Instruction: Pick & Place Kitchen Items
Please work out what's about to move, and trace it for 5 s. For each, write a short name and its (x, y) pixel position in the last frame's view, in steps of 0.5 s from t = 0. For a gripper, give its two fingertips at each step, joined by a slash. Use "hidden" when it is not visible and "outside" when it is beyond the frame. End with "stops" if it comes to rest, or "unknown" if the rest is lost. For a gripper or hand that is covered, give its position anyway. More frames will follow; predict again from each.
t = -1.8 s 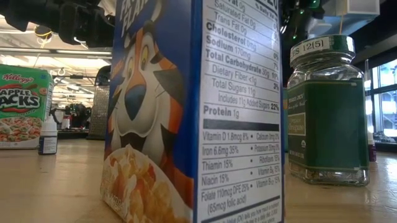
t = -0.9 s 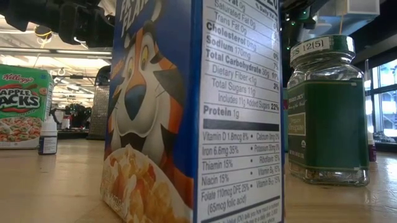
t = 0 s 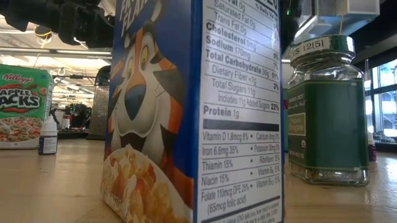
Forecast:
robot's left gripper: (146, 43)/(140, 44) (146, 43)/(140, 44) (146, 42)/(140, 43) (146, 42)/(140, 43) (146, 42)/(139, 40) (144, 42)/(134, 37) stops
robot's right gripper: (266, 64)/(265, 67) (283, 2)/(264, 17) outside outside outside outside outside outside outside outside outside

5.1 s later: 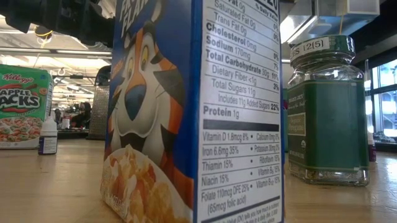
robot's left gripper: (144, 41)/(134, 37) (144, 41)/(134, 37) (144, 42)/(134, 37) (144, 42)/(134, 39) (152, 36)/(150, 40) (149, 52)/(150, 54) (148, 55)/(150, 57) (147, 60)/(148, 63) stops
robot's right gripper: outside outside outside (244, 55)/(239, 56) (237, 98)/(232, 98) (231, 107)/(226, 105) (232, 109)/(227, 108) (234, 112)/(229, 111) (236, 118)/(231, 118) (235, 119)/(229, 118) (240, 119)/(234, 116)

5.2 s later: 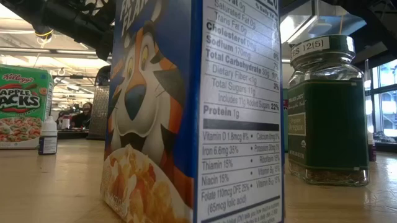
robot's left gripper: (147, 59)/(149, 62) (144, 43)/(145, 43) (131, 14)/(126, 6) (100, 12)/outside outside outside outside outside outside outside outside
robot's right gripper: (240, 116)/(234, 114) (241, 100)/(235, 100) (240, 79)/(235, 81) (233, 60)/(228, 67) (190, 8)/(186, 24) outside outside outside outside outside outside

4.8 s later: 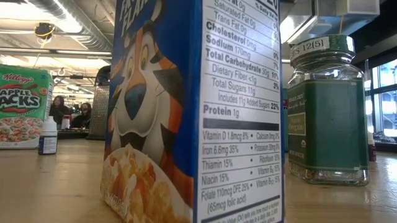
robot's left gripper: outside outside outside outside outside outside outside (153, 3)/(148, 1) (193, 44)/(194, 43) (206, 65)/(206, 63) (200, 86)/(199, 85)

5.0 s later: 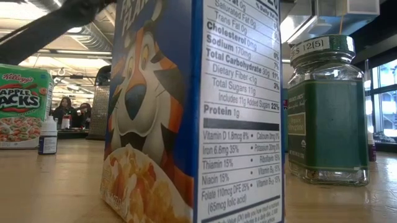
robot's left gripper: (200, 86)/(199, 85) (207, 98)/(206, 97) (207, 99)/(206, 98) (207, 106)/(206, 105) (209, 105)/(208, 103) (208, 106)/(207, 104) (209, 111)/(208, 110) (210, 116)/(208, 115) (210, 117)/(208, 117) (210, 118)/(208, 116) (215, 99)/(213, 97)

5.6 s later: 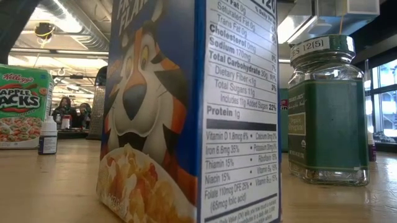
robot's left gripper: (181, 28)/(180, 16) (137, 8)/outside (50, 27)/(22, 6) (38, 53)/(4, 39) (30, 58)/outside (30, 58)/outside (29, 58)/outside (32, 58)/outside stops
robot's right gripper: outside outside outside outside outside outside outside outside outside/(184, 13) outside/(185, 25) outside/(190, 30)

